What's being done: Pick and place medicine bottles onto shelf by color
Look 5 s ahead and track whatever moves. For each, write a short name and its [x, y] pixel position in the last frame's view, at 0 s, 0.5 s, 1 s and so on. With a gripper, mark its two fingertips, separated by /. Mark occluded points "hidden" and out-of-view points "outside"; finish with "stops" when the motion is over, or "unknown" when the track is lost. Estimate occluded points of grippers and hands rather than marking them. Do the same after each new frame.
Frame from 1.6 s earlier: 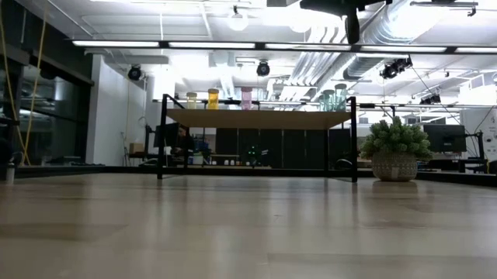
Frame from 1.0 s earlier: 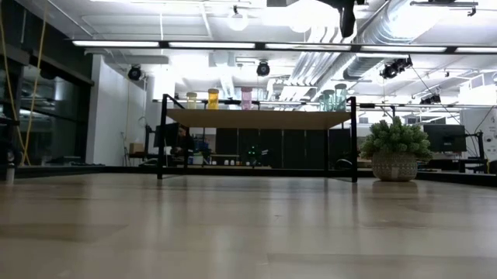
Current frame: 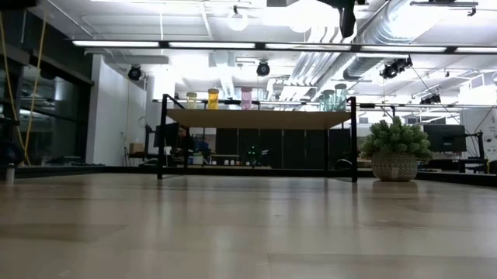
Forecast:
robot's right gripper: outside [299, 0]/[299, 0] [300, 4]/[300, 4] stops

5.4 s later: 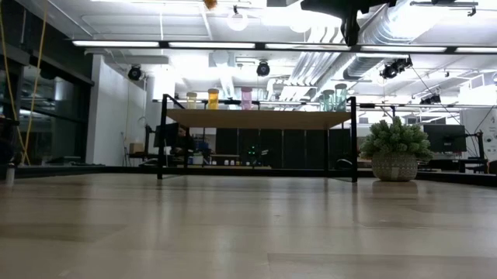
amber medicine bottle: [210, 1] [206, 68] [210, 91] [212, 97] stops
robot's left gripper: outside [204, 64]/[205, 63] [208, 92]/[209, 91] [212, 94]/[212, 93] [208, 95]/[209, 94] [205, 90]/[206, 89] [191, 53]/[198, 44] outside outside outside outside
robot's right gripper: [301, 7]/[301, 7] [300, 10]/[300, 10] [299, 14]/[299, 14] [300, 15]/[300, 15] [300, 15]/[300, 15] [300, 15]/[300, 15] [300, 15]/[300, 15] [298, 6]/[298, 6] [297, 3]/[297, 3] [297, 1]/[297, 1] outside

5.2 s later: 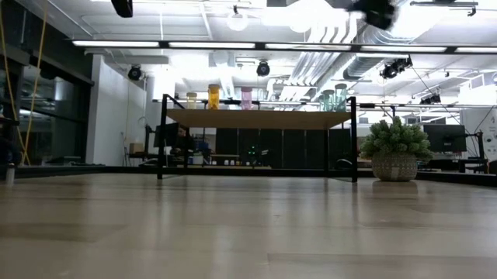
amber medicine bottle: hidden hidden hidden hidden hidden hidden [331, 6] [310, 30] [304, 69] [308, 87] [308, 92]
robot's right gripper: outside/[346, 13] outside outside outside outside outside outside/[447, 16] [301, 8]/[309, 17] [304, 67]/[313, 70] [304, 84]/[313, 87] [305, 85]/[314, 89]

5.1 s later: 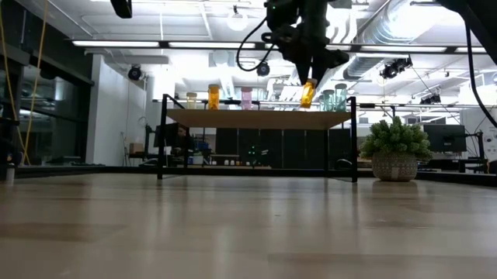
amber medicine bottle: [308, 93] [308, 95] [307, 96] [306, 97] [306, 98] [303, 98] [298, 99] [297, 99] [296, 98] [294, 98] [291, 98]
robot's right gripper: [305, 85]/[314, 88] [304, 87]/[314, 90] [301, 89]/[311, 92] [298, 86]/[307, 89] [301, 92]/[310, 94] [296, 94]/[305, 96] [293, 94]/[302, 96] [293, 94]/[302, 96] [291, 93]/[300, 96] [288, 93]/[296, 96] [286, 92]/[295, 95]

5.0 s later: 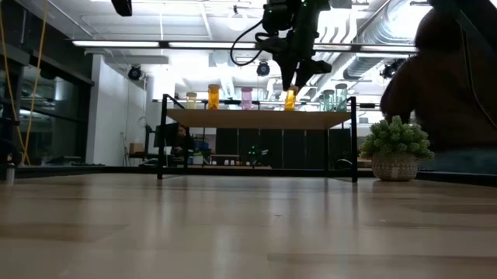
robot's right gripper: [286, 92]/[295, 95] [286, 94]/[304, 97] [276, 66]/[290, 74] [292, 50]/[306, 62] [277, 79]/[300, 86] [286, 94]/[309, 97] [285, 98]/[305, 100] [290, 99]/[301, 100] [290, 99]/[301, 100] [292, 100]/[299, 100] [283, 96]/[289, 96]

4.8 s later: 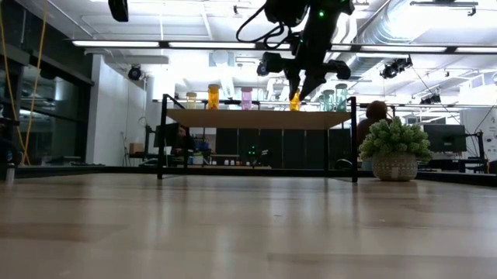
amber medicine bottle: [295, 99] [284, 93] [264, 67] [249, 53] [225, 67] [221, 88] [223, 93] [221, 96] [222, 101] stops
robot's right gripper: [292, 99]/[298, 100] [282, 88]/[287, 89] [261, 63]/[266, 65] [248, 48]/[252, 51] [225, 64]/[229, 65] [220, 83]/[224, 84] [222, 89]/[227, 90] [222, 92]/[227, 94] [221, 99]/[226, 101] stops

